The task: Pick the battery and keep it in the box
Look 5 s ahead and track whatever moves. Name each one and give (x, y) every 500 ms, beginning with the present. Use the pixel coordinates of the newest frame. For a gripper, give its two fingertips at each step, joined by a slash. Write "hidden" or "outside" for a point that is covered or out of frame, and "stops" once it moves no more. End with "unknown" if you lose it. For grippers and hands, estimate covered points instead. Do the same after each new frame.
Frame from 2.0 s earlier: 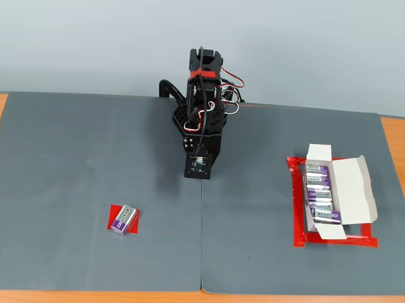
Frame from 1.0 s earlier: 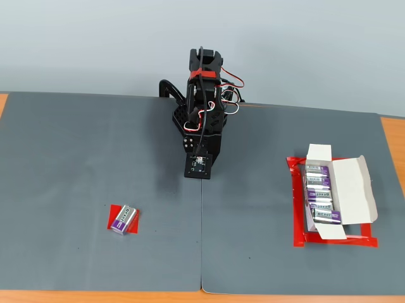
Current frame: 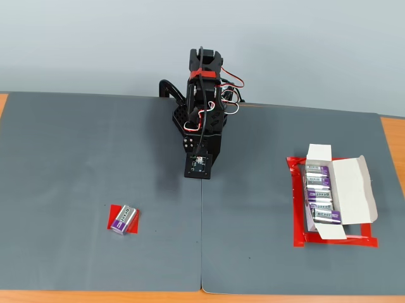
gripper: (200, 179)/(200, 179) (200, 179)/(200, 179) (201, 179)/(201, 179) (174, 184)/(174, 184) (142, 195)/(142, 194) (136, 209)/(136, 209) (132, 215)/(128, 213) (132, 216)/(116, 207) (129, 224)/(113, 214) (135, 226)/(118, 217) (131, 228)/(115, 219)

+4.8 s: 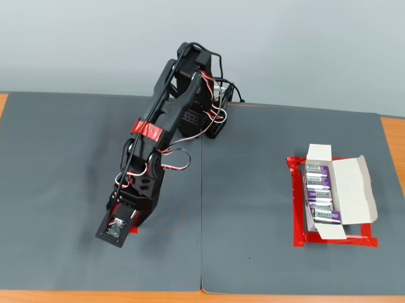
purple and silver 9V battery: (125, 220) (125, 220) (124, 220) (123, 220) (123, 221) (120, 219) (178, 225) (250, 213) (298, 195) (316, 180) (318, 177)
gripper: (133, 228)/(117, 219) (131, 228)/(115, 219) (131, 228)/(115, 219) (132, 226)/(124, 222) (132, 227)/(124, 222) (124, 225)/(115, 220) (179, 229)/(168, 227) (255, 216)/(246, 219) (306, 190)/(302, 195) (318, 177)/(315, 184) (322, 178)/(320, 184)

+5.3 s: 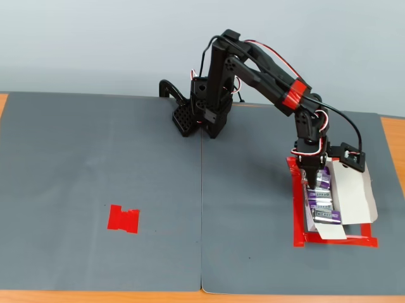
purple and silver 9V battery: (318, 180) (319, 183) (320, 186) stops
gripper: (319, 178)/(318, 184) (328, 183)/(327, 189) (331, 180)/(329, 191) (336, 177)/(335, 179) (336, 177)/(336, 177) (257, 181)/(257, 181) (207, 171)/(207, 171) (195, 188)/(195, 188) (201, 190)/(201, 190) (201, 179)/(201, 179) (202, 179)/(202, 179)

